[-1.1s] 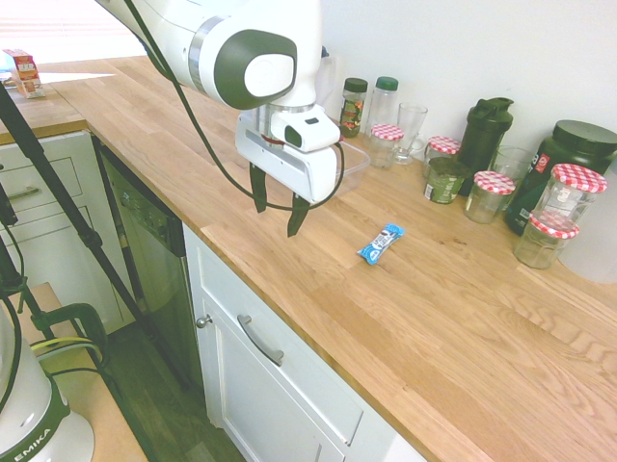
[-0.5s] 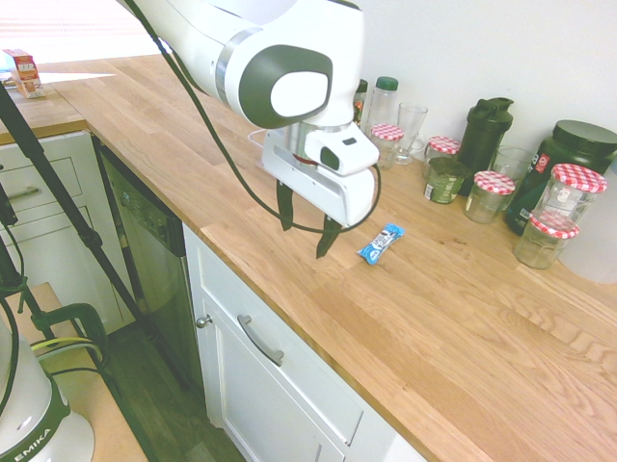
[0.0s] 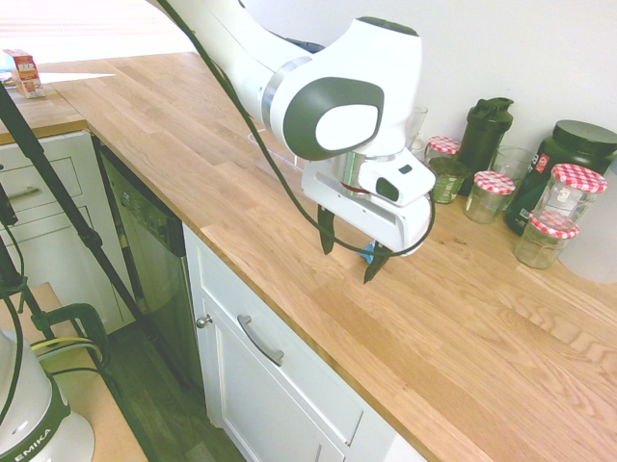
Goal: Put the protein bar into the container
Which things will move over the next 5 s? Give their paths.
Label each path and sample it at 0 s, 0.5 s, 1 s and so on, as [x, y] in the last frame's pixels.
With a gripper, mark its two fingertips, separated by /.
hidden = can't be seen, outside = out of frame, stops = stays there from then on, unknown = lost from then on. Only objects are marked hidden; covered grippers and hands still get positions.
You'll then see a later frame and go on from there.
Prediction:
blue wrapped protein bar: [381, 244] [381, 244] [381, 244] [381, 244] [380, 244] [380, 244] [386, 245] [386, 216] [354, 166] [310, 137] [299, 139]
gripper: [368, 278]/[331, 251] [382, 260]/[344, 238] [395, 257]/[358, 238] [398, 257]/[362, 239] [395, 254]/[362, 238] [389, 251]/[368, 241] [386, 248]/[379, 245] [398, 225]/[392, 222] [355, 168]/[350, 166] [306, 137]/[301, 136] [297, 142]/[293, 141]

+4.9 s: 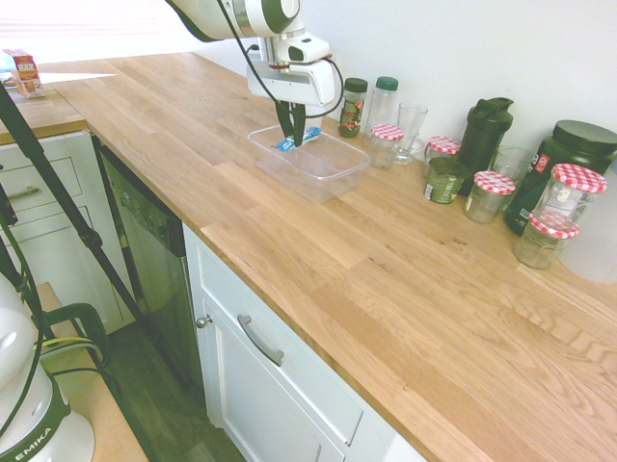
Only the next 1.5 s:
blue wrapped protein bar: [299, 139] [296, 145] [299, 158] [302, 167]
gripper: [298, 141]/[293, 140] [296, 147]/[291, 146] [299, 158]/[295, 157] [303, 172]/[299, 171]

